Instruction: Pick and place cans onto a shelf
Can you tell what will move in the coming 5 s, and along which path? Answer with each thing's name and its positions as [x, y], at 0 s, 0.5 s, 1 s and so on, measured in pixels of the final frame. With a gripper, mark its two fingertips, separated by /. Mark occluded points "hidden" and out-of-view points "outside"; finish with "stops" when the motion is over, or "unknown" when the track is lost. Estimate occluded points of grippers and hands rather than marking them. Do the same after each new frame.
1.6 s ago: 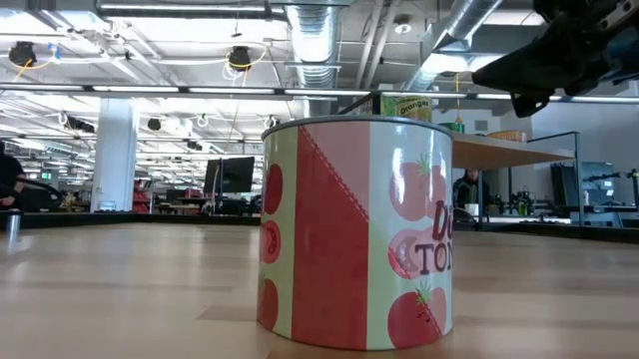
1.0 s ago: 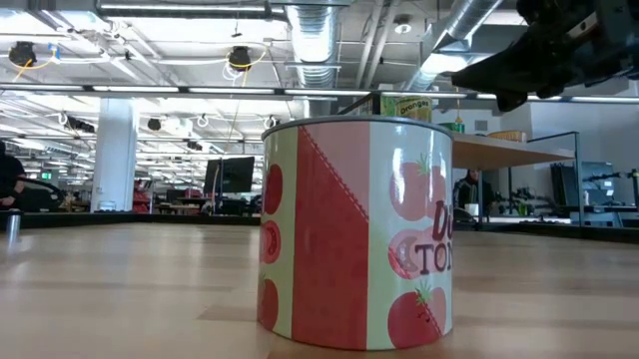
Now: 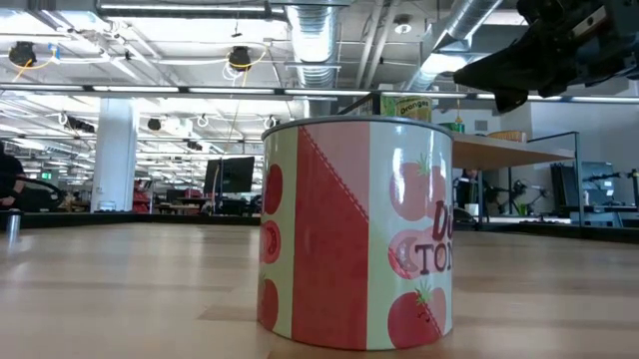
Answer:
robot's left gripper: outside outside [200, 65]/[200, 65] [327, 124]/[327, 124] [344, 123]/[344, 123] [360, 119]/[360, 119] [357, 32]/[357, 32] [281, 26]/[281, 26] [253, 82]/[253, 82] [256, 86]/[256, 86] [256, 86]/[256, 86]
robot's right gripper: [457, 74]/[456, 74] [457, 72]/[456, 73] [456, 66]/[455, 66] [456, 68]/[456, 69] [456, 67]/[455, 68] [456, 68]/[456, 68] [462, 64]/[462, 65] [448, 37]/[447, 38] [390, 55]/[381, 66] [357, 149]/[352, 143] [359, 143]/[359, 143]

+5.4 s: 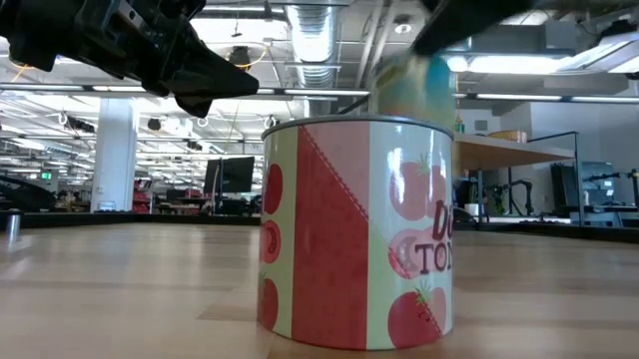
teal and yellow can: [414, 120] [433, 107] [448, 98] [449, 104] [449, 109] stops
robot's left gripper: [256, 86]/[256, 86] [257, 86]/[257, 86] [256, 86]/[256, 86] [257, 86]/[257, 86] [257, 86]/[257, 86] [255, 85]/[255, 85] [248, 75]/[248, 75] [220, 20]/[220, 20] outside [326, 81]/[279, 86] [303, 153]/[272, 163]
robot's right gripper: [418, 53]/[418, 53] [457, 11]/[457, 12] [441, 67]/[441, 67] [439, 77]/[439, 77] [438, 82]/[439, 82] [444, 46]/[444, 46] [479, 21]/[479, 21] [552, 34]/[551, 34] [513, 77]/[511, 78] [506, 88]/[505, 89] [489, 98]/[488, 99]

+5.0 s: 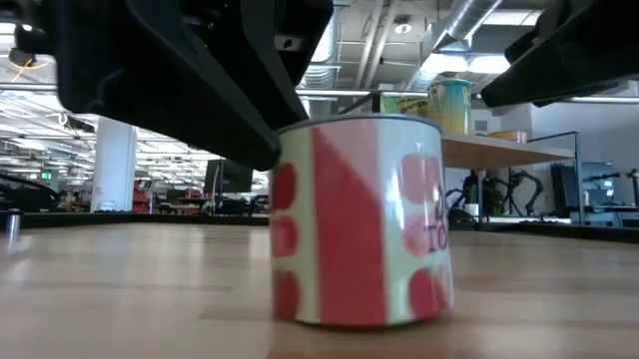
diced tomatoes can: [360, 221] [361, 168] [387, 179] [387, 196] [387, 212] [386, 221] [386, 221] [387, 221] [389, 221] [392, 221] [405, 209]
robot's left gripper: [304, 154]/[276, 163] [334, 125]/[333, 125] [384, 142]/[384, 142] [392, 140]/[391, 139] [375, 130]/[374, 129] [304, 92]/[304, 91] [245, 101]/[245, 101] [240, 101]/[240, 101] [229, 122]/[229, 122] [231, 124]/[231, 124] [230, 128]/[230, 128]
robot's right gripper: [489, 98]/[487, 99] [498, 92]/[497, 93] [536, 4]/[534, 6] outside outside/[543, 0] [469, 43]/[464, 48] [427, 56]/[412, 77] [419, 106]/[401, 115] [422, 149]/[403, 151] [420, 151]/[398, 151] [415, 198]/[405, 195]

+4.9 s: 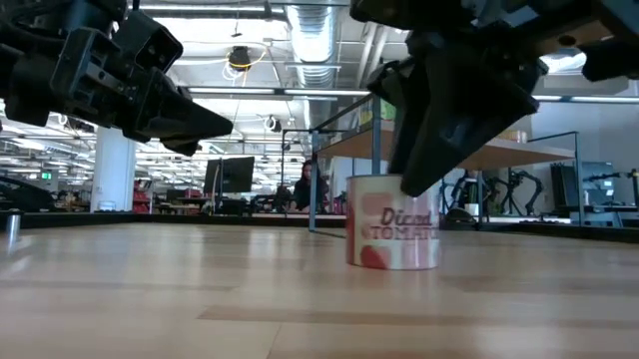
diced tomatoes can: [393, 221] [450, 159] [507, 96] [509, 96] [499, 112] [492, 120] [491, 125] [490, 127] stops
robot's right gripper: [417, 199]/[400, 195] [482, 67]/[480, 68] [509, 57]/[509, 58] [489, 88]/[489, 88] [480, 101]/[480, 101] [475, 109]/[477, 109] [473, 109]/[477, 109] [505, 91]/[506, 91] [519, 124]/[520, 124] [505, 124]/[505, 124] [512, 99]/[513, 99]

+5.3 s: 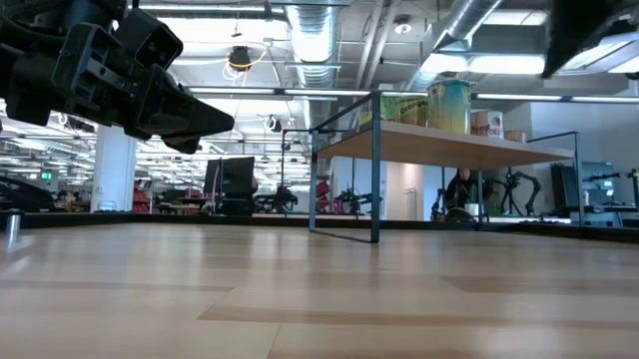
pink and white mixed fruit can: hidden hidden hidden hidden hidden [483, 167] [437, 190] [428, 200] [438, 185] [449, 165] [436, 138]
robot's right gripper: [544, 76]/[544, 76] outside outside outside outside [487, 121]/[485, 121] [427, 138]/[421, 138] [444, 121]/[430, 122] [457, 164]/[441, 159] [467, 152]/[465, 152] [446, 15]/[445, 16]

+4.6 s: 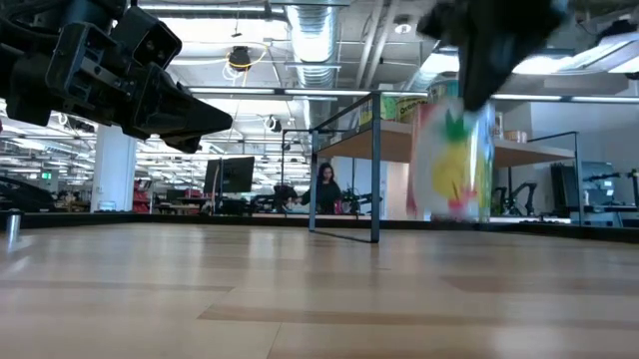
pink and white mixed fruit can: [451, 161] [432, 132] [412, 103] [408, 101] [408, 103] [406, 109] stops
robot's left gripper: [230, 122]/[230, 122] [230, 121]/[230, 121] [233, 118]/[233, 118] [234, 118]/[234, 118] [233, 118]/[233, 118] [231, 117]/[231, 117] [215, 112]/[215, 112] [221, 99]/[221, 99] [198, 115]/[198, 115] [198, 106]/[198, 106] [187, 108]/[187, 108]
robot's right gripper: [469, 119]/[466, 119] [437, 23]/[437, 23] [412, 69]/[412, 69] [412, 77]/[412, 77] [406, 78]/[406, 78] [412, 58]/[412, 58] [409, 25]/[409, 26] [452, 28]/[451, 30] [489, 52]/[488, 52] [507, 70]/[507, 70] [499, 85]/[499, 85]

